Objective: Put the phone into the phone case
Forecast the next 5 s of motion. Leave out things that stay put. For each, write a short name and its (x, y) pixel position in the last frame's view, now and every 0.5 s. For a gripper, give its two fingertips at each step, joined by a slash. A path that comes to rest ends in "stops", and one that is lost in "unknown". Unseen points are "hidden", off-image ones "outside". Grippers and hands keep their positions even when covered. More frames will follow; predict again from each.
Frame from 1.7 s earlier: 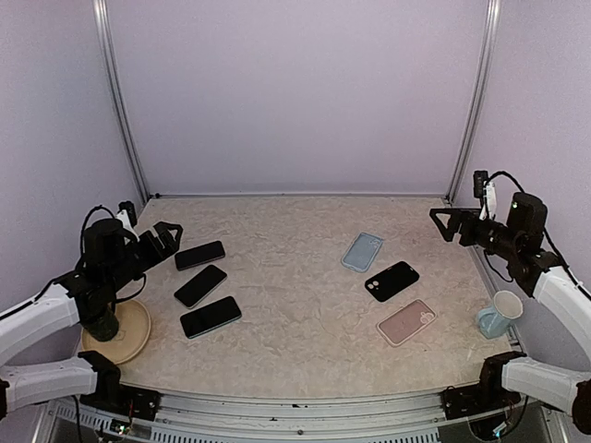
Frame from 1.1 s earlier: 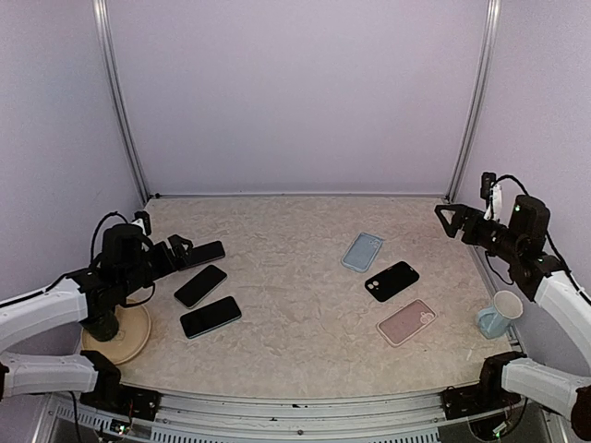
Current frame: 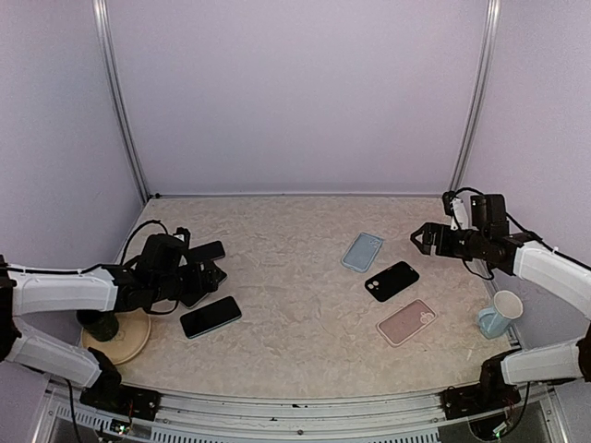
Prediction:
black smartphone: (211, 317) (211, 317) (211, 317) (213, 318) (219, 323) (227, 328) (238, 334) (241, 336) (242, 336) stops
robot's left gripper: (187, 276)/(220, 272) (197, 291)/(230, 292) (193, 303)/(226, 303) (195, 308)/(228, 307) (203, 314)/(234, 313) (214, 319)/(244, 321) (229, 322)/(261, 331) (237, 321)/(268, 337) (245, 321)/(276, 338) (238, 324)/(269, 342) (235, 327)/(265, 348)

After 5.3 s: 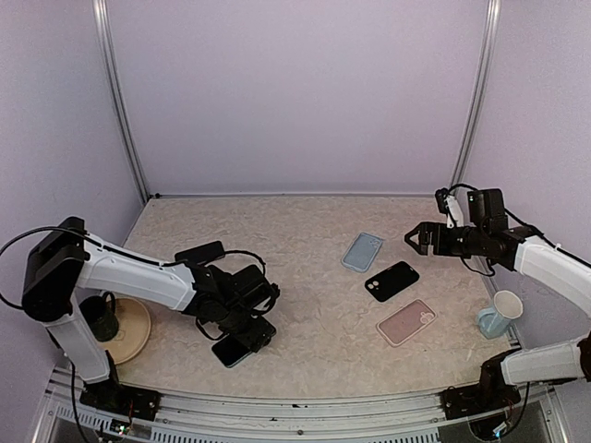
black smartphone: (244, 342) (254, 326) (261, 308) (260, 308) (260, 309) (260, 309) (262, 312) (269, 315) (279, 313) (287, 313) (291, 312)
robot's left gripper: (243, 326)/(266, 343) (254, 307)/(276, 321) (265, 289)/(284, 302) (251, 281)/(281, 300) (253, 293)/(283, 310) (258, 294)/(280, 307) (261, 294)/(283, 308) (269, 296)/(290, 312) (280, 292)/(301, 310) (288, 292)/(309, 310) (292, 291)/(314, 309)
robot's right gripper: (406, 238)/(433, 240) (405, 238)/(432, 241) (391, 248)/(418, 250) (374, 247)/(402, 246) (374, 247)/(403, 246) (374, 247)/(403, 246) (359, 258)/(387, 255) (339, 273)/(364, 271) (320, 281)/(343, 280) (306, 291)/(325, 292) (299, 297)/(309, 298)

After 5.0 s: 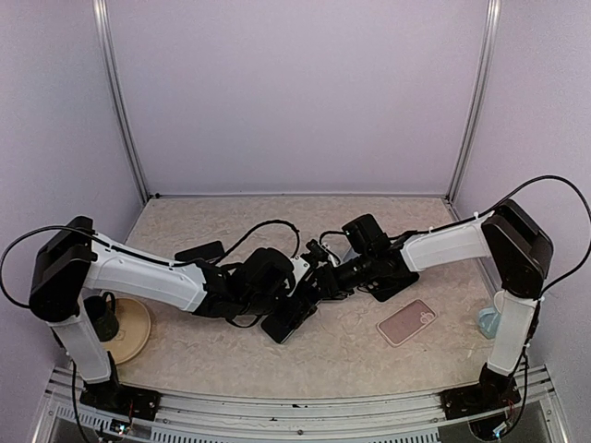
black smartphone: (291, 312) (292, 313) (295, 310) (311, 274) (321, 253) (319, 252) (316, 251) (312, 257) (309, 260) (306, 263) (296, 266)
robot's left gripper: (292, 291)/(314, 309) (291, 290)/(314, 309) (281, 281)/(312, 305) (263, 270)/(294, 282) (269, 267)/(294, 272) (285, 260)/(300, 262) (296, 261)/(303, 262) (299, 266)/(303, 267) (301, 266)/(302, 266) (298, 271)/(299, 271) (288, 272)/(290, 272)
robot's right gripper: (299, 297)/(309, 298) (300, 297)/(302, 298) (302, 295)/(304, 295) (324, 259)/(325, 259) (339, 241)/(340, 241) (340, 238)/(340, 238) (337, 240)/(336, 241) (331, 246)/(331, 246) (327, 250)/(327, 250) (324, 249)/(324, 251) (332, 227)/(349, 226)

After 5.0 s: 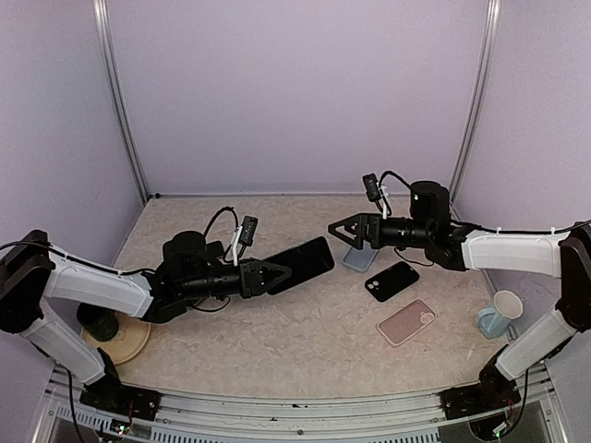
black smartphone: (296, 266) (290, 269) (285, 273) (283, 276) (281, 279) (280, 281) (281, 281) (281, 281) (277, 281) (275, 282) (278, 287)
light blue phone case: (362, 252) (362, 252) (362, 252) (362, 252) (362, 252) (361, 253) (350, 252) (335, 263) (321, 278) (307, 288) (305, 292)
robot's left gripper: (289, 271)/(290, 271) (282, 273)/(284, 274) (278, 277)/(280, 278) (275, 281)/(276, 281) (274, 285)/(275, 285) (273, 286)/(274, 287) (274, 286)/(275, 286) (274, 286)/(276, 287) (270, 286)/(272, 286) (267, 287)/(268, 287) (269, 291)/(270, 291)
robot's right gripper: (331, 228)/(346, 227) (353, 217)/(377, 217) (358, 221)/(377, 219) (365, 229)/(382, 227) (366, 233)/(379, 232) (369, 237)/(375, 236) (371, 245)/(373, 245) (357, 257)/(359, 257) (343, 271)/(345, 271) (331, 284)/(335, 284) (329, 291)/(340, 291)

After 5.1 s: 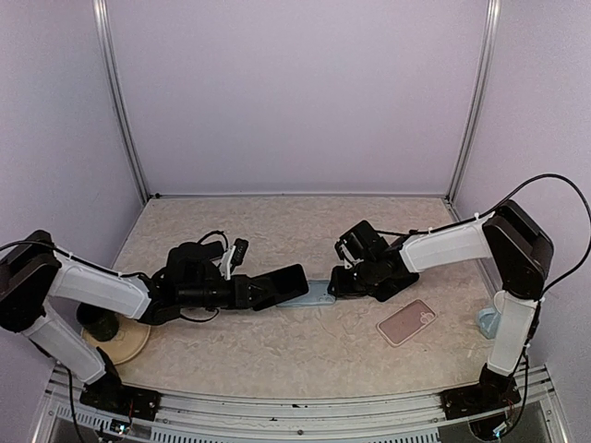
black smartphone: (278, 287) (287, 286) (292, 285) (297, 284) (297, 284) (299, 287) (300, 288) (302, 288) (304, 289) stops
robot's left gripper: (270, 291)/(272, 291) (281, 293)/(282, 293) (285, 286)/(287, 286) (289, 289)/(290, 288) (291, 286)/(293, 285) (290, 289)/(292, 288) (294, 289)/(295, 288) (295, 291)/(296, 290) (296, 293)/(297, 291) stops
robot's right gripper: (329, 291)/(340, 291) (330, 280)/(348, 279) (331, 276)/(352, 275) (326, 277)/(352, 276) (320, 277)/(348, 278) (318, 275)/(346, 277) (319, 285)/(346, 287) (314, 287)/(341, 290) (308, 288)/(335, 290) stops

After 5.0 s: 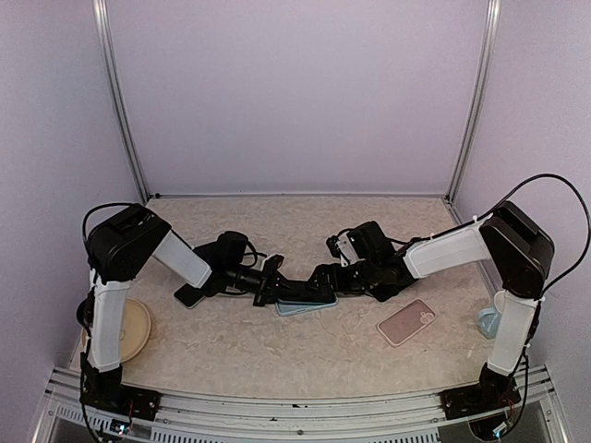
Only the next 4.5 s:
black smartphone: (306, 292) (306, 293) (306, 293) (306, 293) (306, 293) (311, 289) (312, 286) (313, 283) (309, 280) (307, 279)
light blue phone case: (306, 299) (306, 300) (306, 300) (306, 300) (307, 300) (310, 298) (312, 296) (313, 292) (311, 289) (309, 285)
robot's left gripper: (298, 296)/(299, 294) (298, 297)/(299, 295) (298, 298)/(299, 296) (298, 297)/(299, 295) (298, 296)/(299, 294) (302, 293)/(303, 291) (303, 291)/(304, 289) (305, 288)/(305, 287) (303, 287)/(305, 281) (291, 278)/(295, 268)
robot's right gripper: (305, 288)/(332, 290) (304, 288)/(331, 290) (303, 286)/(331, 290) (306, 285)/(333, 289) (310, 287)/(335, 292) (312, 285)/(332, 292) (318, 284)/(328, 291) (320, 285)/(323, 290) (319, 281)/(320, 282) (318, 279)/(318, 280)

